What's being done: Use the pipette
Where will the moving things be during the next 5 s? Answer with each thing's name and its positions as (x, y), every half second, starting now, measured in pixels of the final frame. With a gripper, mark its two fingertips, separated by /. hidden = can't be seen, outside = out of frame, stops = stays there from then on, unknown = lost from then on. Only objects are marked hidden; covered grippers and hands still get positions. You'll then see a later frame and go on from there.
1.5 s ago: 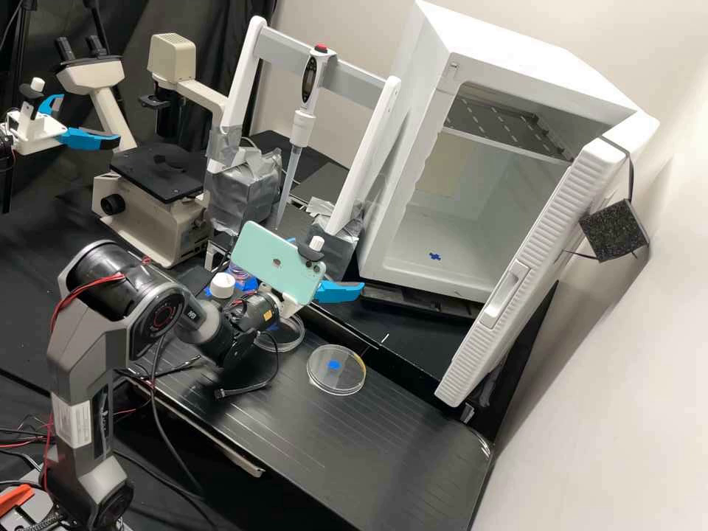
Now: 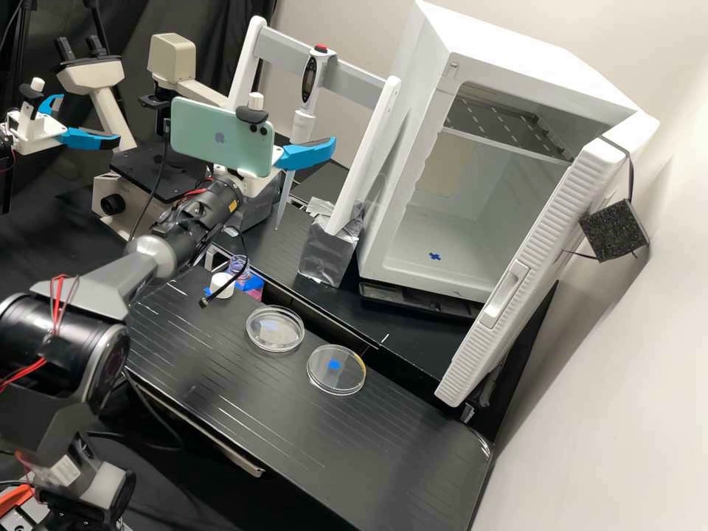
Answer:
white pipette with red button: (302, 126) (302, 126) (302, 126) (302, 126) (302, 126) (302, 126) (303, 127) (299, 125) (291, 119) (288, 126) (285, 132)
robot's right gripper: (331, 144)/(250, 115) (315, 127)/(294, 121) (321, 128)/(300, 121) (326, 125)/(305, 118) (321, 123)/(301, 116) (321, 124)/(301, 117) (320, 124)/(300, 118) (315, 123)/(295, 116) (309, 115)/(288, 108) (311, 97)/(290, 89) (306, 123)/(283, 112)

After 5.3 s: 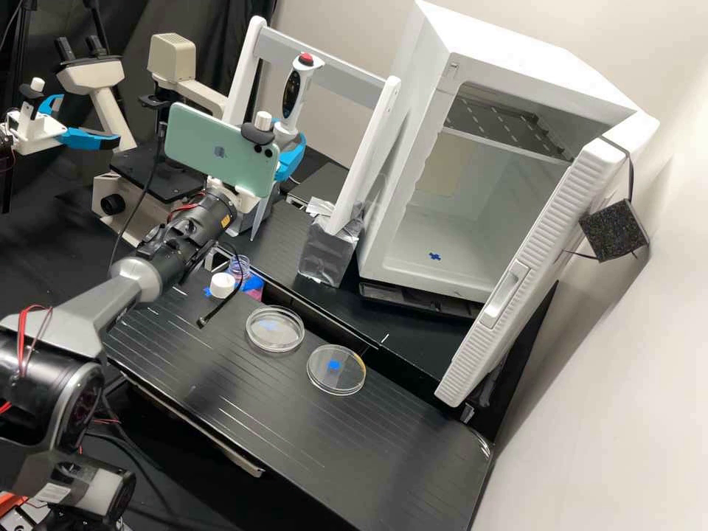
white pipette with red button: (283, 136) (267, 157) (259, 188) (256, 196) (254, 199) (263, 181) (281, 172) (305, 205) (316, 242) (311, 255) (308, 244)
robot's right gripper: (299, 140)/(277, 129) (284, 160)/(263, 150) (274, 190)/(254, 181) (265, 206)/(245, 198) (269, 202)/(249, 193) (278, 178)/(257, 168) (298, 167)/(275, 154) (336, 215)/(313, 197) (329, 253)/(308, 233) (328, 264)/(307, 244) (327, 269)/(307, 248)

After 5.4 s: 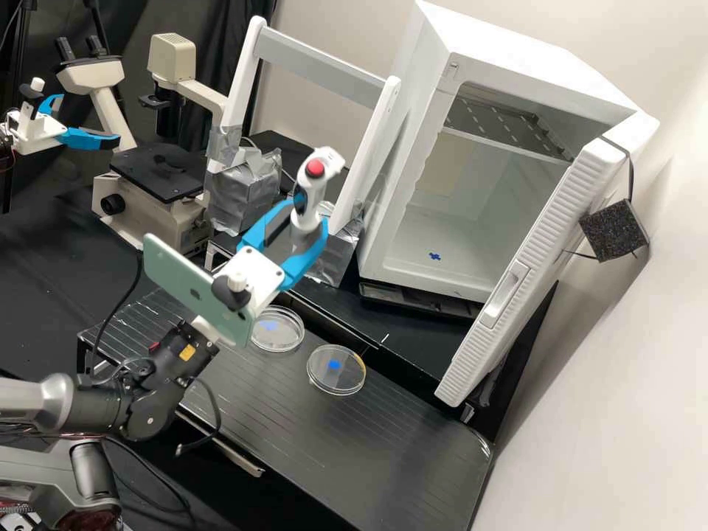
white pipette with red button: (303, 225) (296, 178) (289, 131) (284, 95) (287, 107) (294, 118) (303, 118) (302, 117) (297, 121) (295, 124) (300, 126)
robot's right gripper: (322, 228)/(298, 210) (257, 113)/(229, 108) (296, 86)/(272, 80) (292, 89)/(269, 81) (295, 94)/(273, 87) (313, 115)/(292, 106) (319, 111)/(298, 103) (318, 114)/(297, 105) (310, 118)/(290, 110) (337, 133)/(258, 102) (340, 127)/(260, 96)

